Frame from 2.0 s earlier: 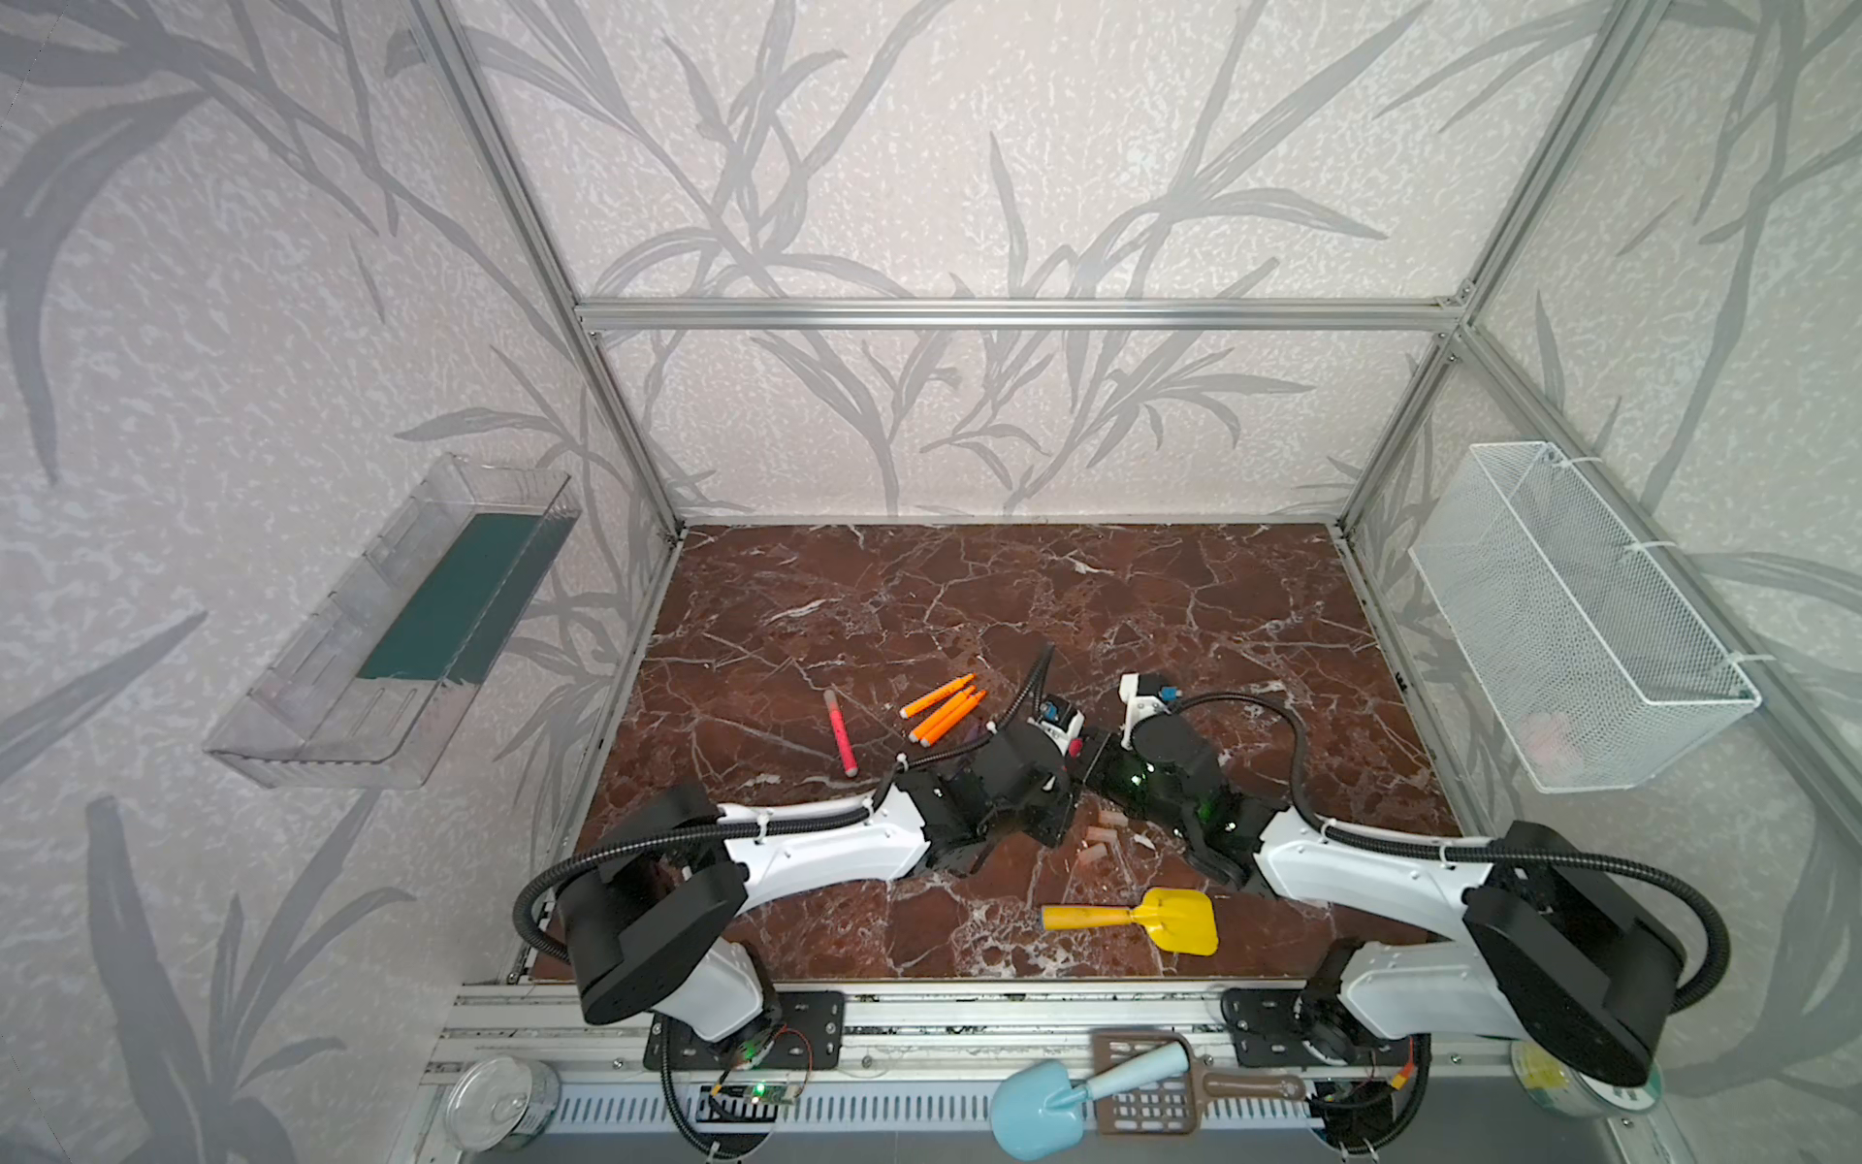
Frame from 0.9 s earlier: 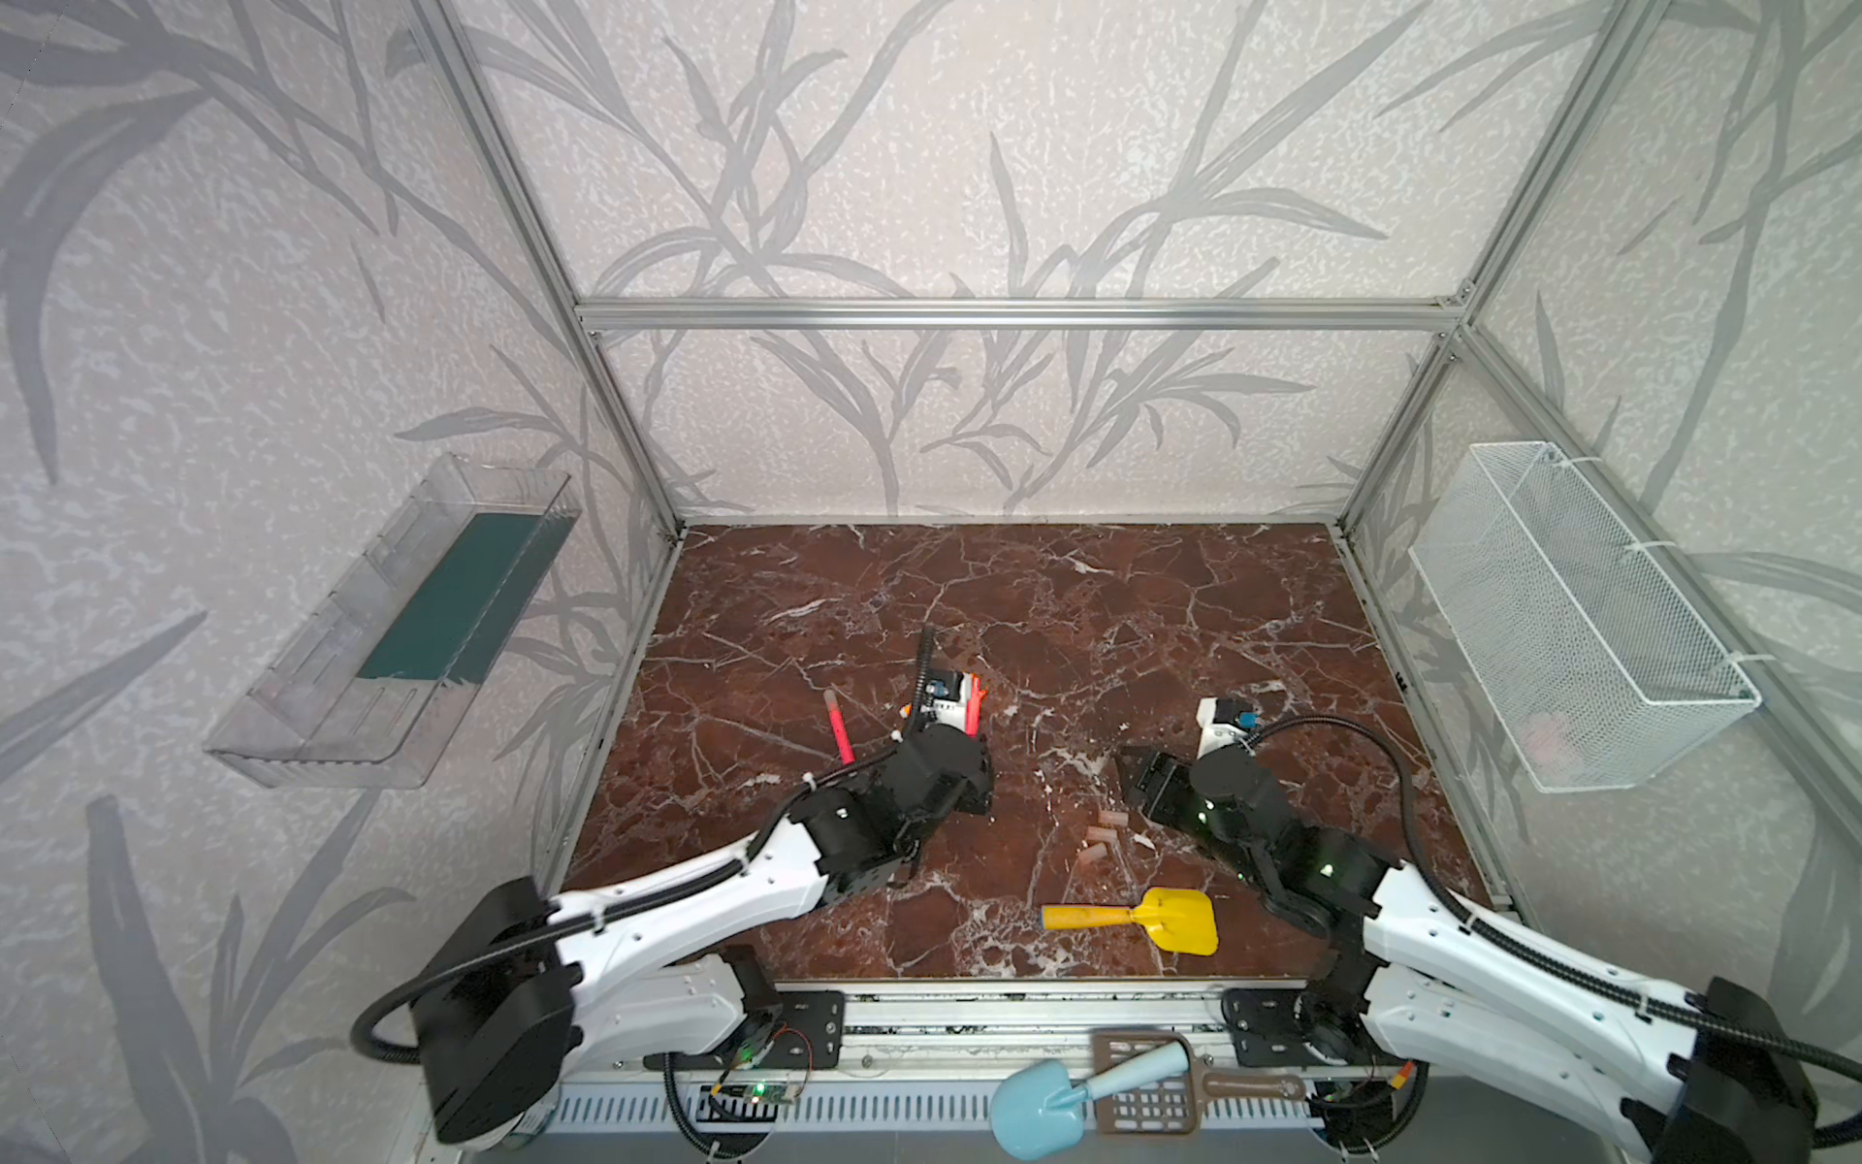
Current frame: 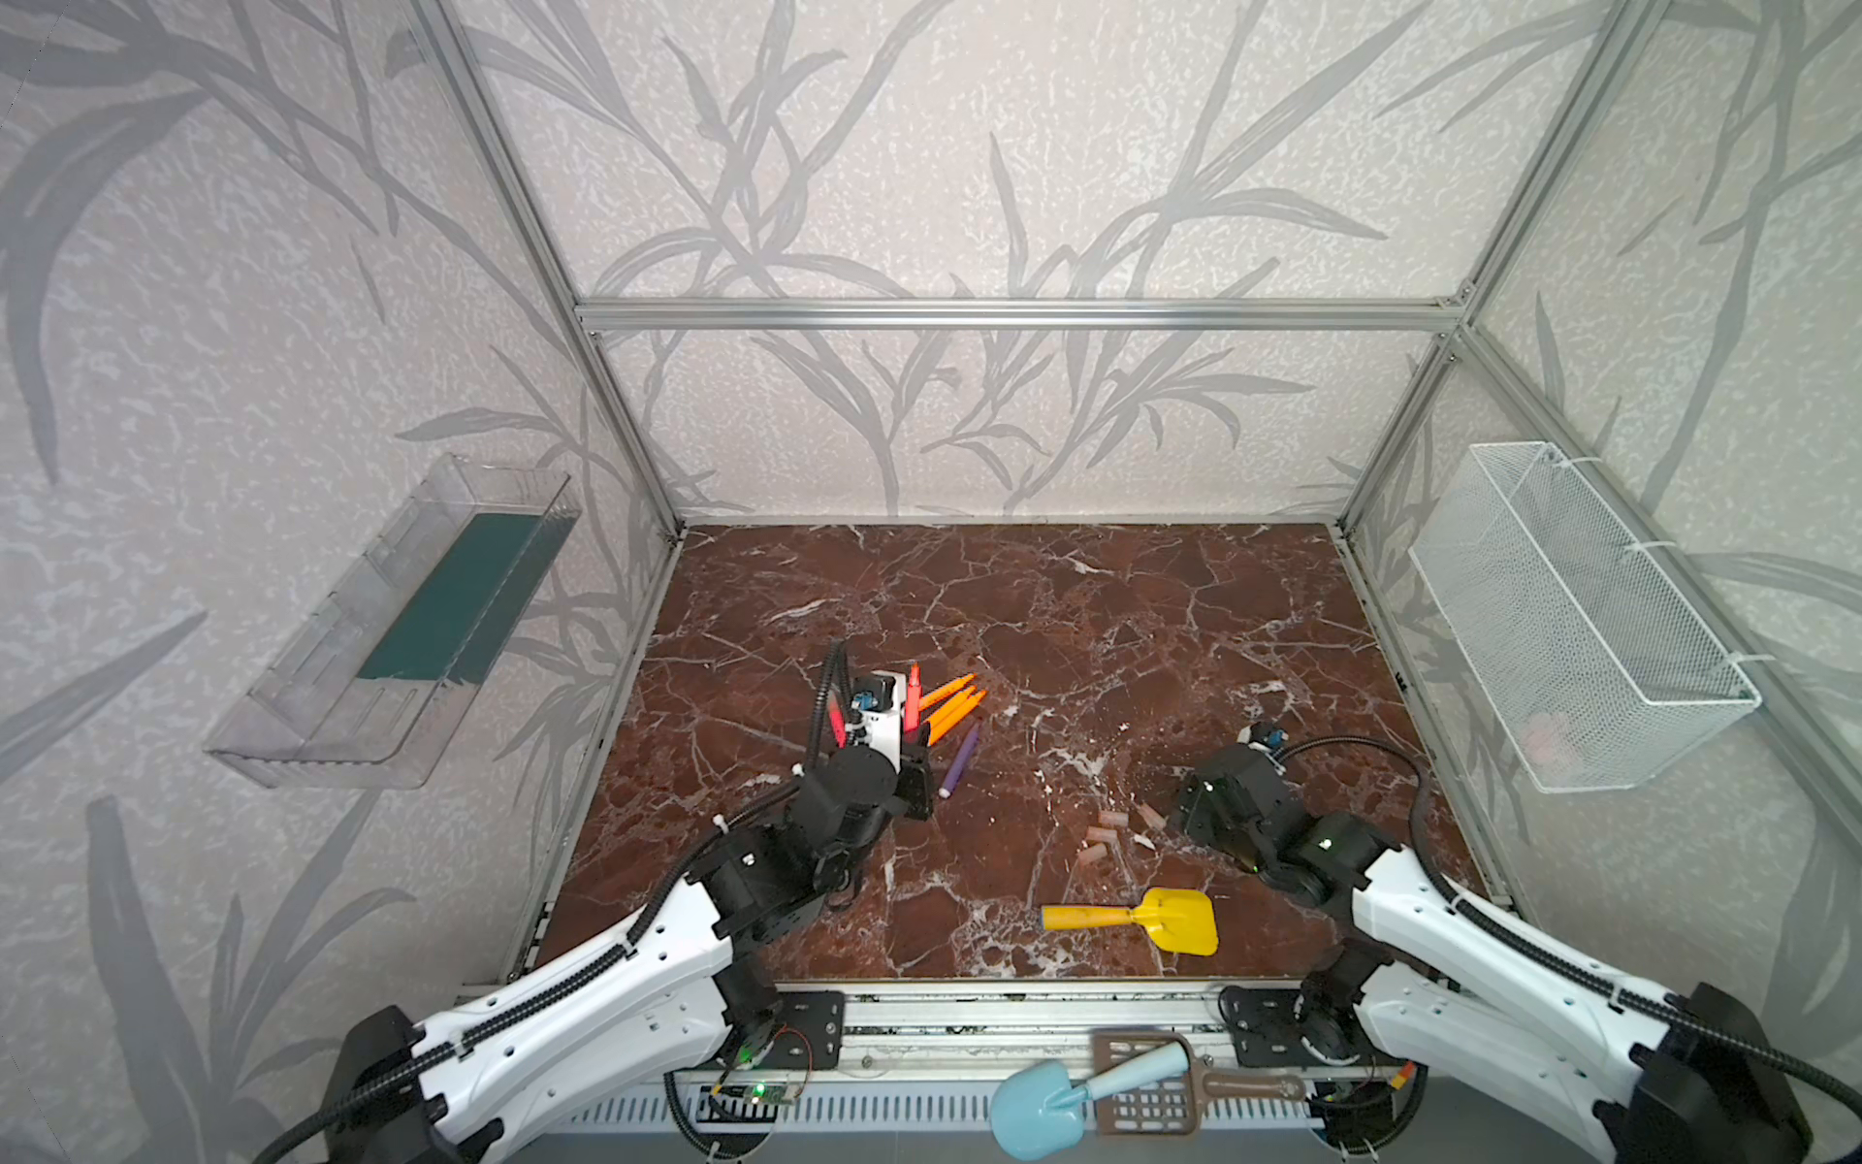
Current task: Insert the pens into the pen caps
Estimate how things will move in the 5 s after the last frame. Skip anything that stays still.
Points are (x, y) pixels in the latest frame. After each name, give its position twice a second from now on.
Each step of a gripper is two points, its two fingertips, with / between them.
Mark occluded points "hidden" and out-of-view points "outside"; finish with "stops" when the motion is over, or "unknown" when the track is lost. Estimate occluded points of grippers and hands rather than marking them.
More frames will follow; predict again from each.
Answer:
pink pen: (913, 701) (913, 701) (913, 701) (913, 701) (913, 701) (913, 701) (963, 730) (981, 730) (1018, 750) (1038, 763) (1042, 765)
translucent pink pen cap: hidden hidden hidden hidden hidden hidden hidden hidden (1111, 722) (1092, 711) (1069, 708)
robot's left gripper: (915, 724)/(926, 726) (918, 722)/(929, 724) (918, 722)/(929, 724) (918, 722)/(929, 724) (918, 721)/(929, 724) (920, 722)/(931, 725) (960, 752)/(970, 756) (985, 756)/(994, 759) (1028, 772)/(1036, 775) (1051, 788)/(1058, 792) (1054, 788)/(1061, 792)
robot's right gripper: (1175, 792)/(1230, 817) (1179, 793)/(1223, 825) (1154, 781)/(1189, 805) (1160, 787)/(1188, 800) (1164, 794)/(1182, 801) (1165, 790)/(1175, 794) (1173, 774)/(1182, 778) (1145, 730)/(1153, 734) (1116, 705)/(1123, 709) (1087, 686)/(1093, 689) (1067, 682)/(1073, 685)

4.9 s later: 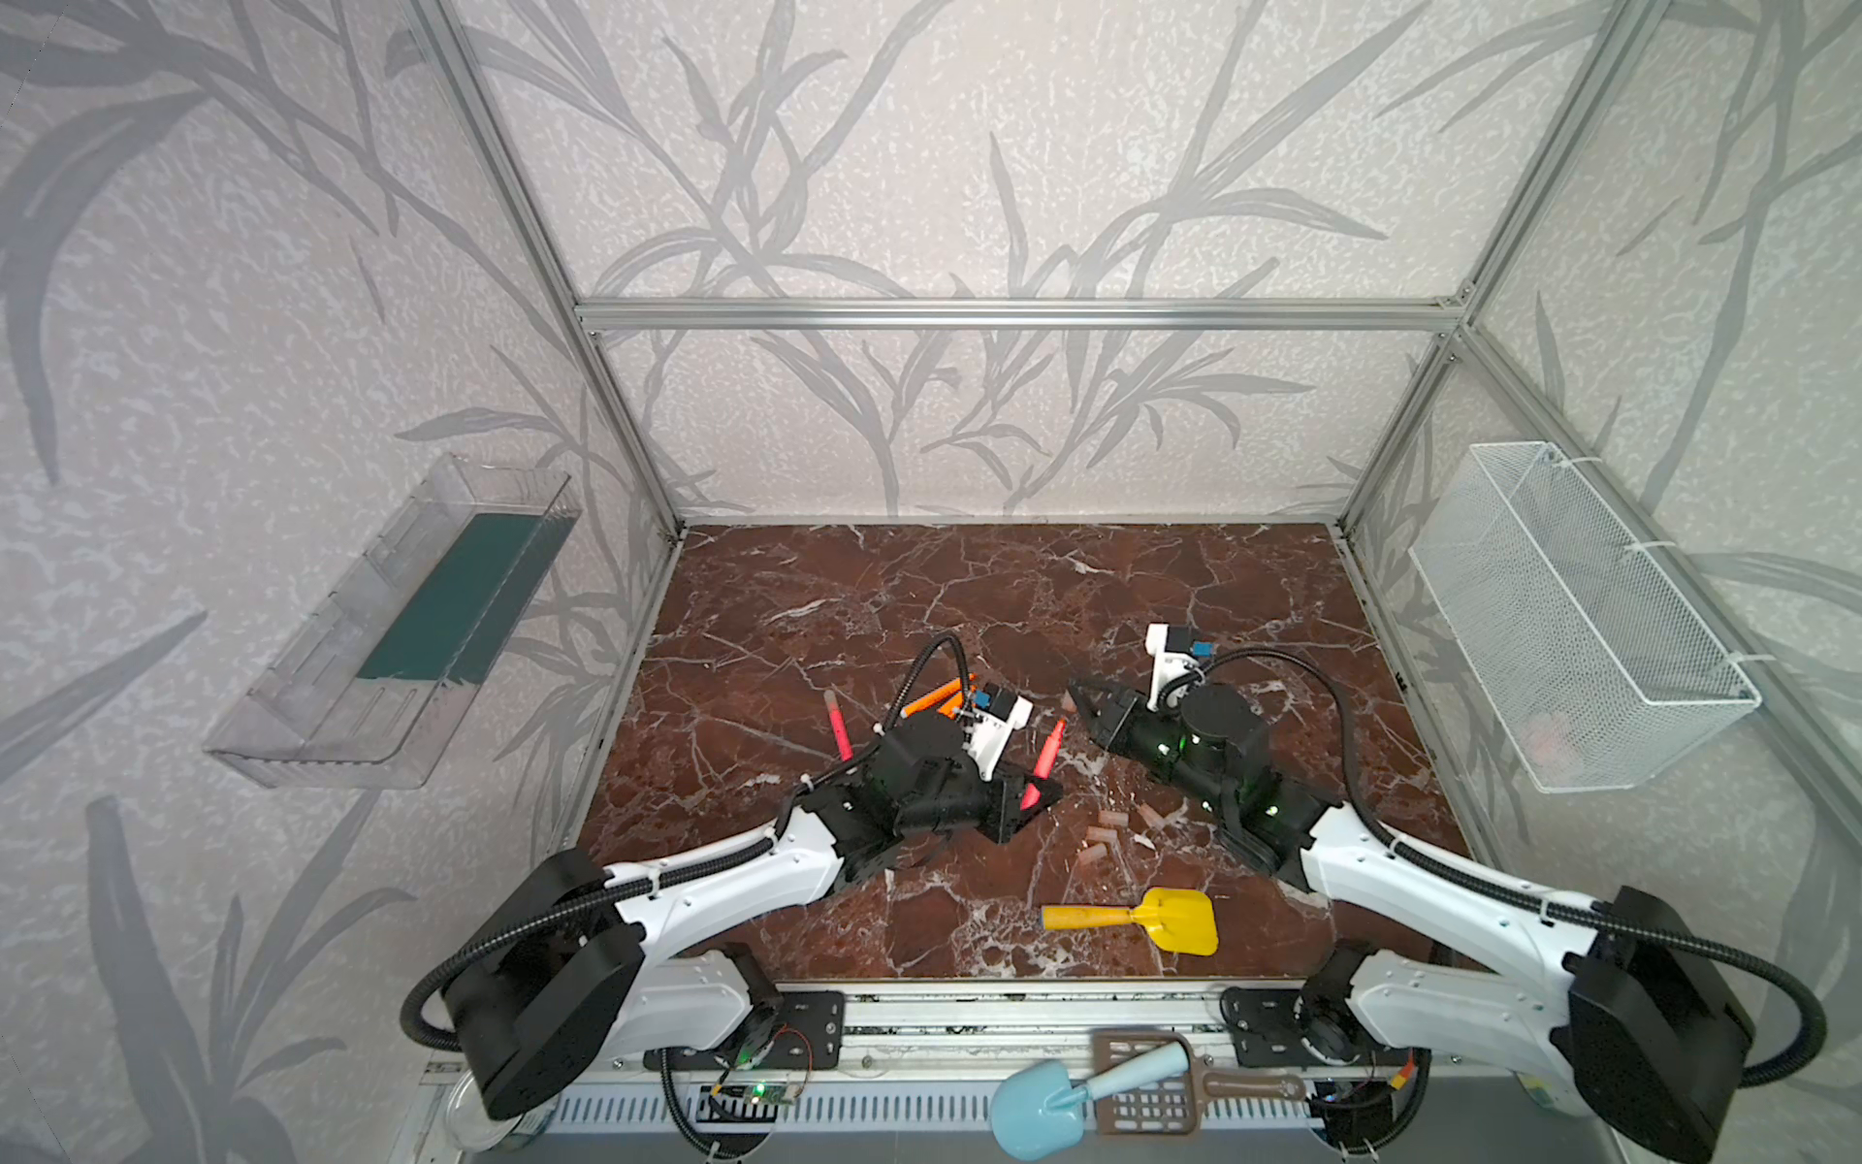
pink pen: (1042, 765) (1042, 765) (1042, 768) (1031, 770) (1024, 771) (1024, 769) (1024, 768) (1027, 768) (1024, 771) (997, 787) (984, 796)
translucent pink pen cap: (1071, 707) (1062, 710) (1062, 719) (1047, 723) (1039, 725) (1041, 719) (1039, 725) (1039, 727) (1036, 730) (1009, 747) (998, 753)
robot's left gripper: (1054, 788)/(1061, 792) (1054, 788)/(1060, 792) (1049, 788)/(1056, 792) (1042, 792)/(1049, 796) (1040, 788)/(1046, 792) (1036, 784)/(1043, 788) (1036, 788)/(1043, 792) (1037, 788)/(1045, 792) (1032, 785)/(1040, 790) (1003, 804)/(1011, 808) (998, 811)/(1004, 814)
robot's right gripper: (1069, 682)/(1075, 684) (1061, 686)/(1067, 689) (1063, 700)/(1068, 703) (1044, 715)/(1049, 717) (1035, 718)/(1050, 723) (1054, 703)/(1085, 711) (1032, 688)/(1052, 693) (1027, 702)/(1036, 704) (1023, 708)/(1031, 710) (994, 731)/(1002, 733) (985, 737)/(992, 738)

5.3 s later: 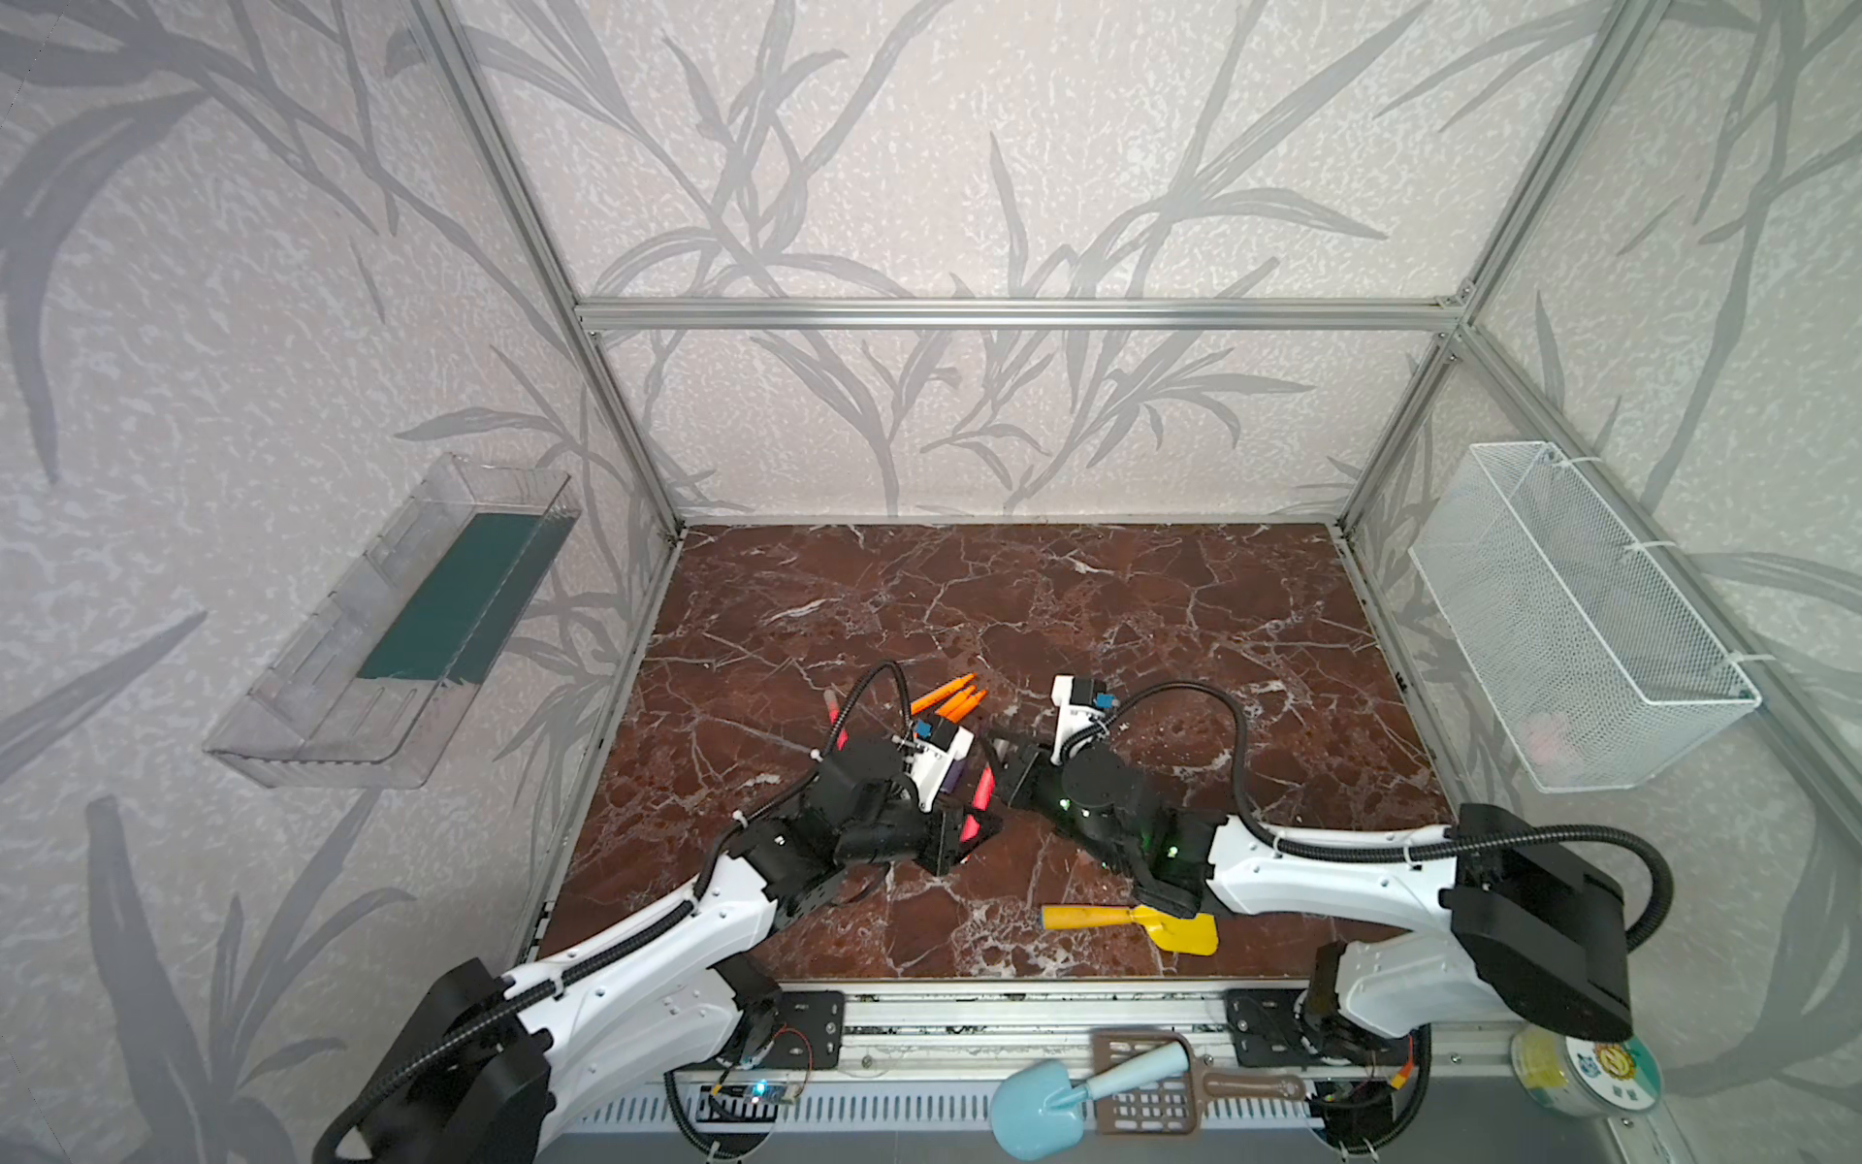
pink pen: (978, 800) (975, 810) (968, 817) (937, 754) hidden hidden (876, 748) stops
translucent pink pen cap: (992, 757) (989, 769) (977, 776) (938, 719) hidden hidden hidden hidden hidden hidden (858, 716)
robot's left gripper: (988, 812)/(994, 815) (981, 824)/(988, 828) (978, 828)/(985, 831) (946, 758)/(955, 759) (889, 746)/(898, 743) (878, 754)/(886, 751) (872, 753)/(881, 750) (855, 764)/(869, 759) (852, 748)/(882, 741) (929, 770)/(957, 773) (942, 774)/(971, 778)
robot's right gripper: (977, 741)/(986, 743) (977, 755)/(985, 758) (961, 760)/(971, 762) (945, 794)/(990, 790) (1004, 759)/(1067, 764) (1019, 764)/(1082, 770) (1020, 763)/(1083, 769) (1019, 764)/(1082, 770) (1026, 764)/(1088, 768) (1159, 696)/(1228, 720) (1241, 730)/(1317, 764)

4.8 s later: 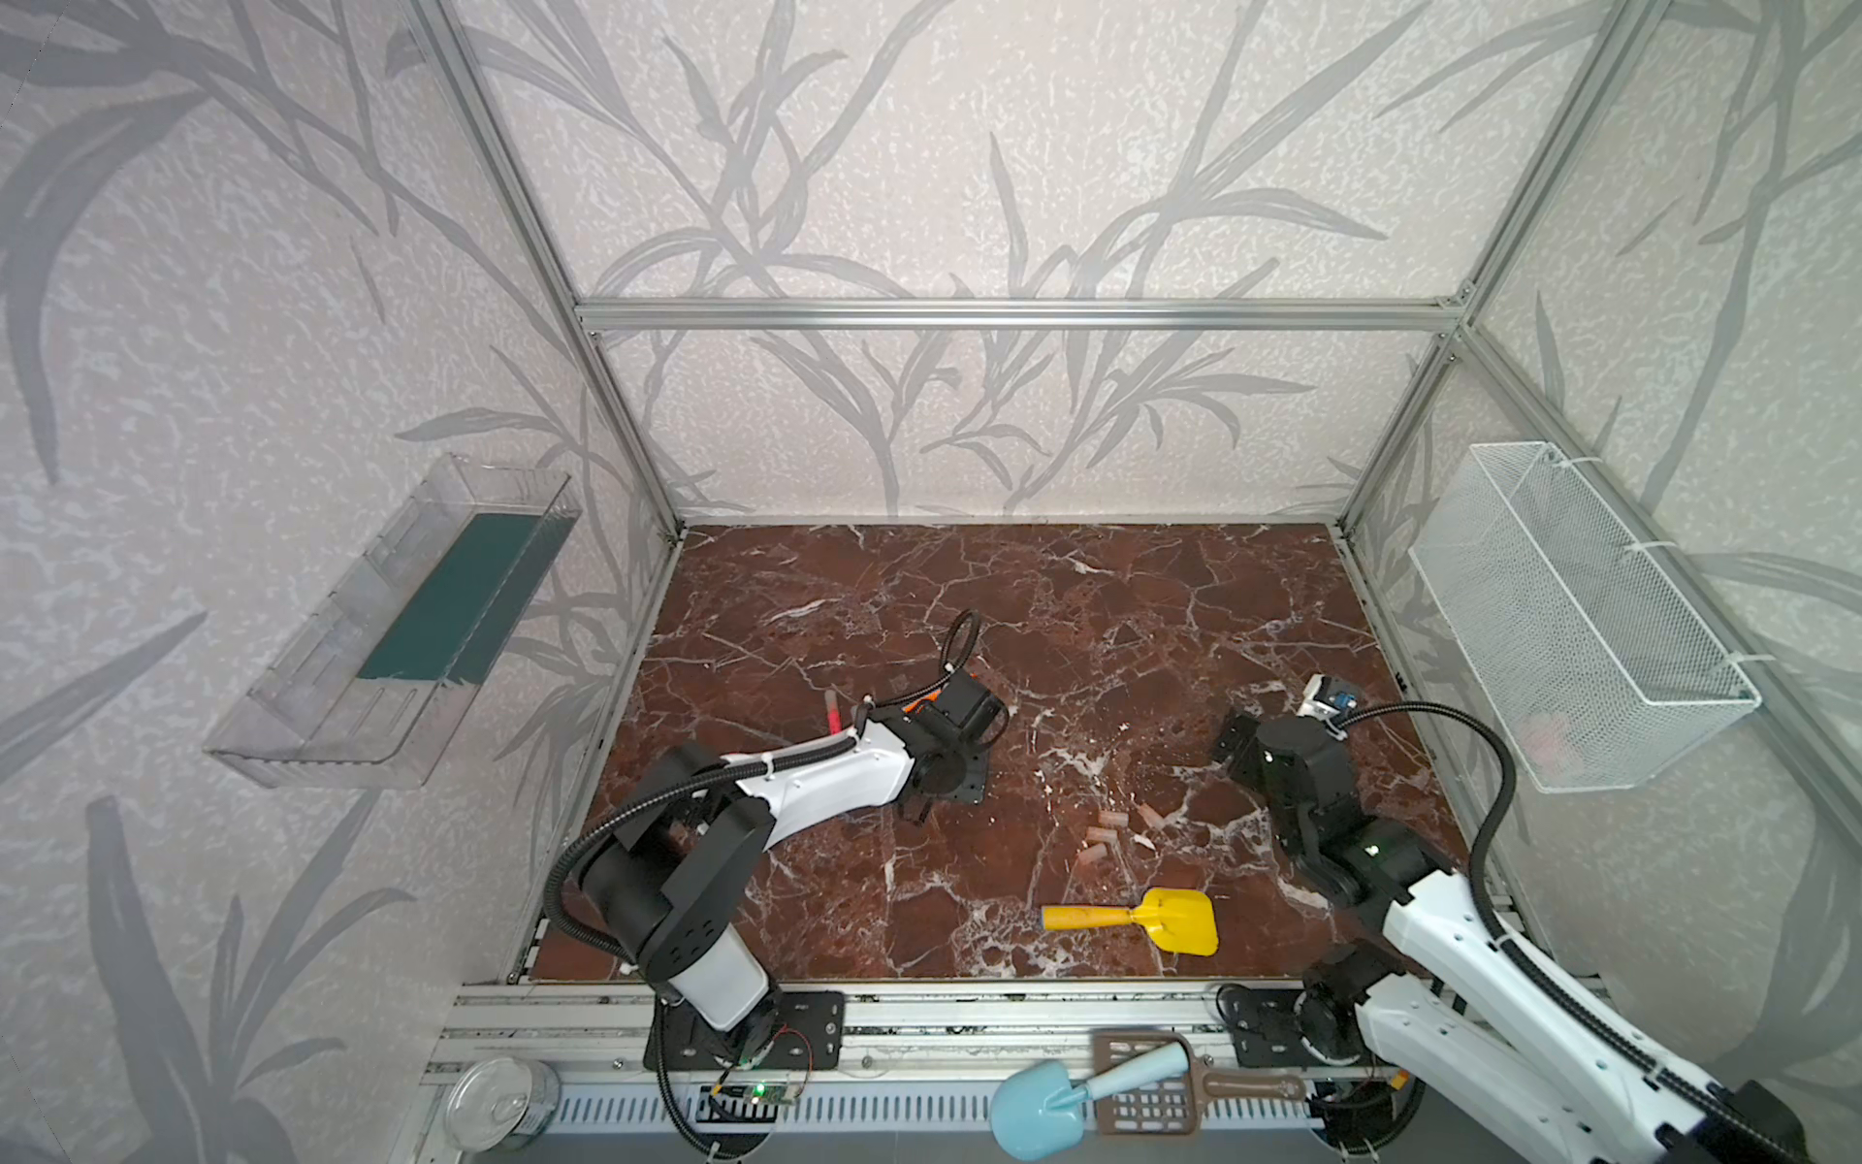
robot's left gripper: (942, 772)/(970, 776) (940, 778)/(968, 783) (946, 778)/(965, 781) (959, 778)/(968, 779) (990, 778)/(998, 780) (1024, 779)/(1032, 782) (1026, 780)/(1033, 783) (1031, 790)/(1039, 794) (1039, 798)/(1046, 803) stops
robot's right gripper: (1230, 712)/(1304, 746) (1240, 726)/(1316, 759) (1237, 724)/(1313, 756) (1200, 726)/(1264, 756) (1093, 750)/(1144, 770) (1052, 748)/(1089, 766) (1047, 748)/(1082, 764) (1048, 740)/(1079, 753) (1052, 733)/(1067, 740) (1048, 737)/(1057, 741) (1035, 745)/(1043, 749)

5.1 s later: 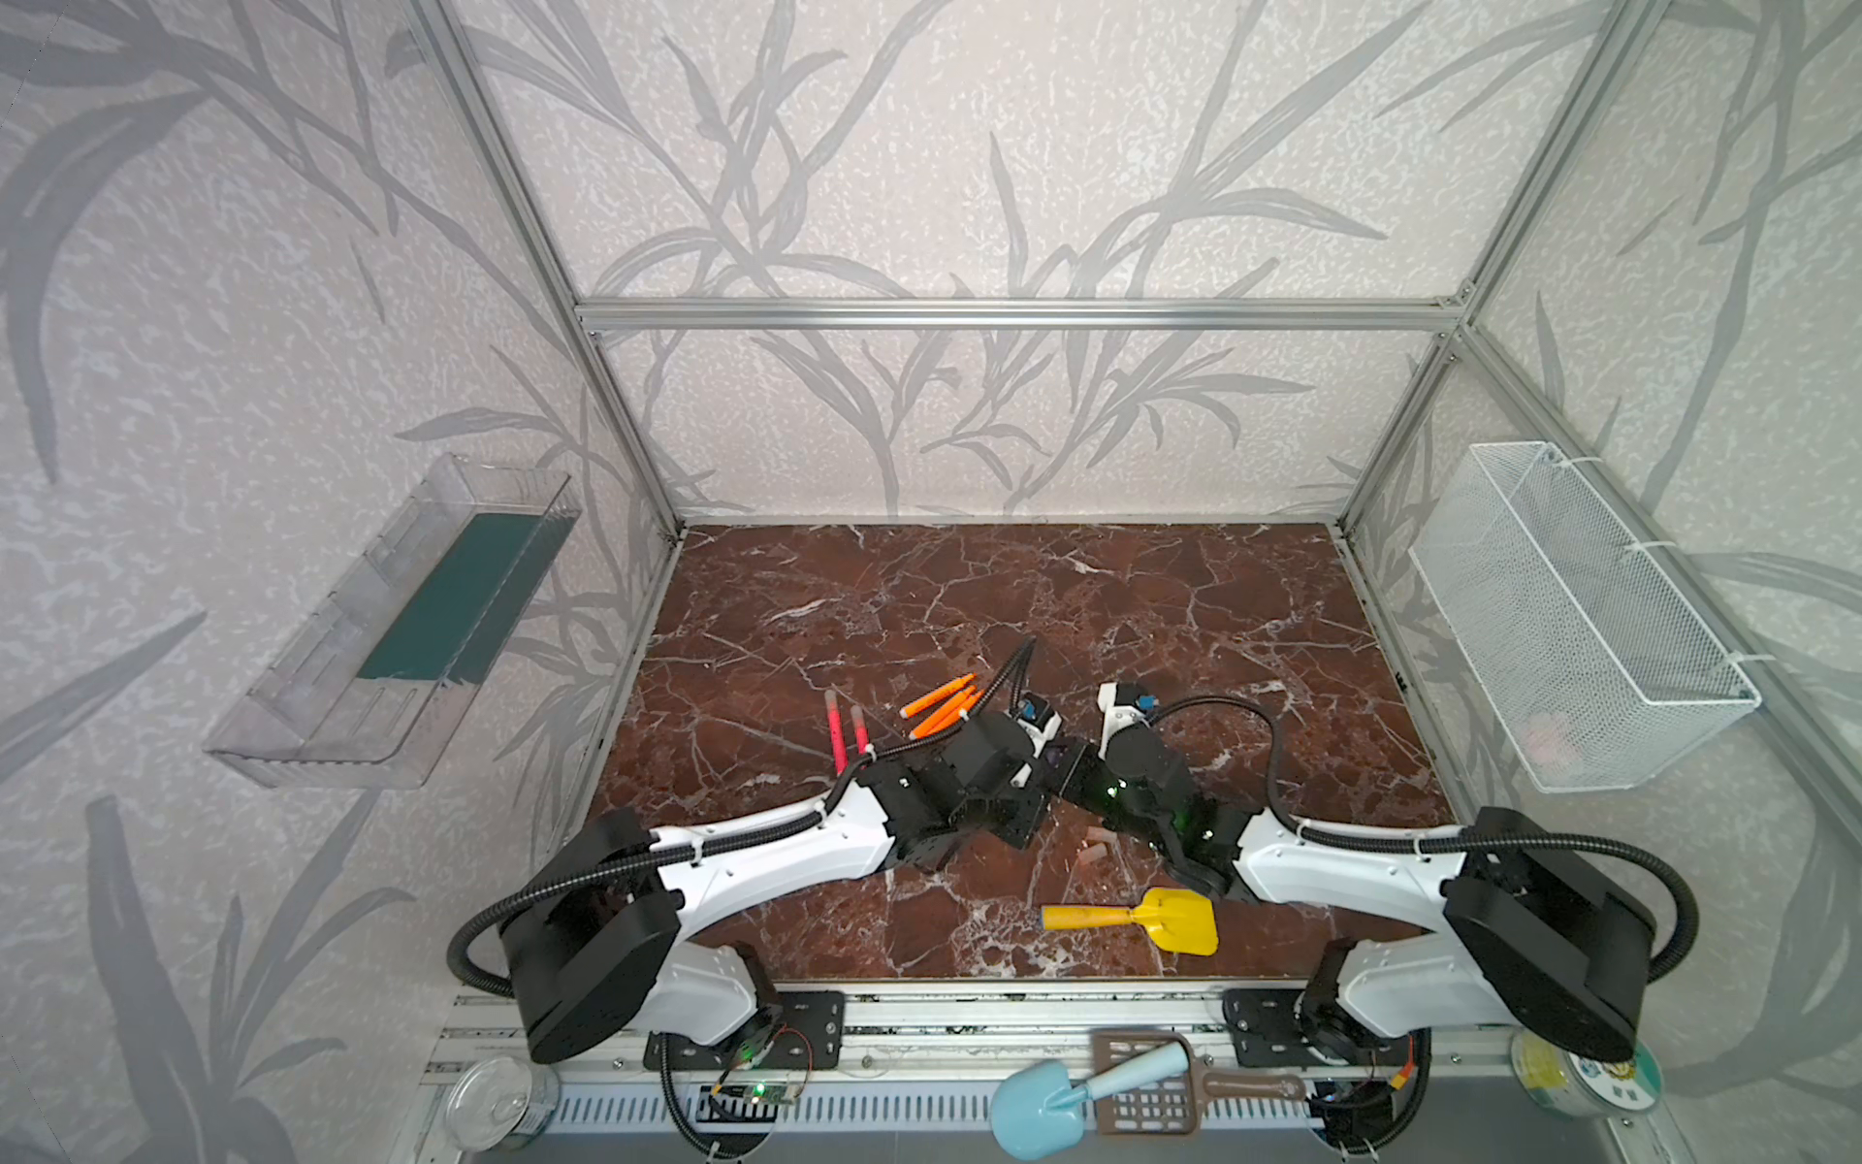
purple pen: (1050, 771) (1044, 771) (1044, 771) (1023, 759) (979, 733) stops
robot's left gripper: (1035, 789)/(1051, 800) (1027, 787)/(1046, 799) (1026, 787)/(1043, 798) (1025, 782)/(1033, 787) (973, 754)/(982, 756) stops
robot's right gripper: (1033, 745)/(1041, 749) (1025, 746)/(1032, 750) (1022, 744)/(1028, 749) (1021, 743)/(1041, 757) (1087, 765)/(1128, 782) (1111, 804)/(1160, 826) (1118, 793)/(1164, 821) (1126, 786)/(1175, 810) (1138, 803)/(1176, 813) (1143, 805)/(1158, 809) (1155, 809)/(1166, 812)

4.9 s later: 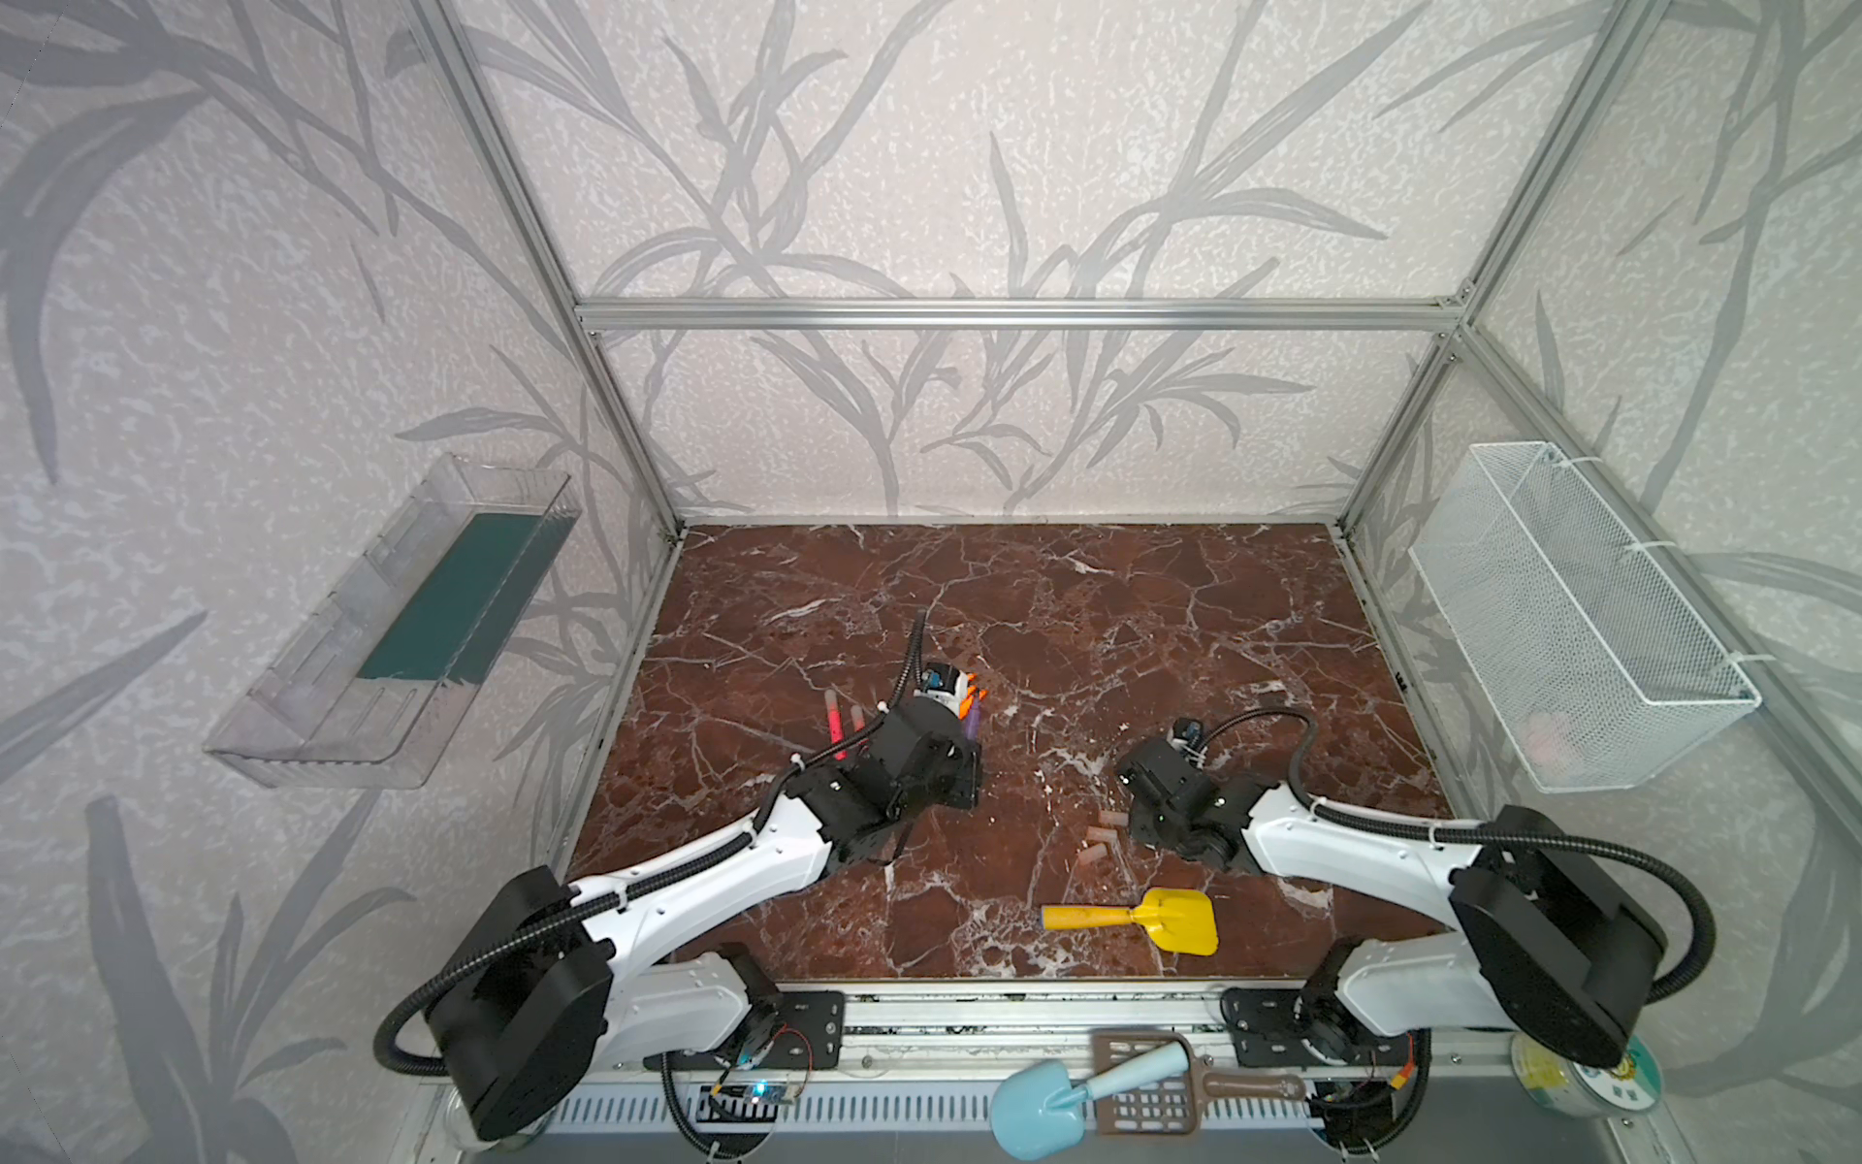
purple pen: (972, 730) (986, 736) (1010, 745) (1026, 752) (1030, 754) (1030, 754) (1030, 754) (1025, 758) (1021, 771) stops
translucent pale pen cap: hidden hidden (1085, 719) (1069, 711) (1053, 704) (1047, 702) (1045, 704) (1038, 714) (1030, 730) stops
robot's left gripper: (969, 748)/(978, 750) (984, 756)/(992, 758) (1010, 767)/(1018, 770) (1029, 771)/(1036, 773) stops
robot's right gripper: (1153, 812)/(1165, 814) (1150, 777)/(1161, 780) (1093, 717)/(1102, 720) (1064, 690)/(1072, 693) (1039, 681)/(1046, 684) (1048, 674)/(1056, 677) (1043, 678)/(1051, 681) (1031, 698)/(1039, 701) (1027, 715)/(1035, 717) stops

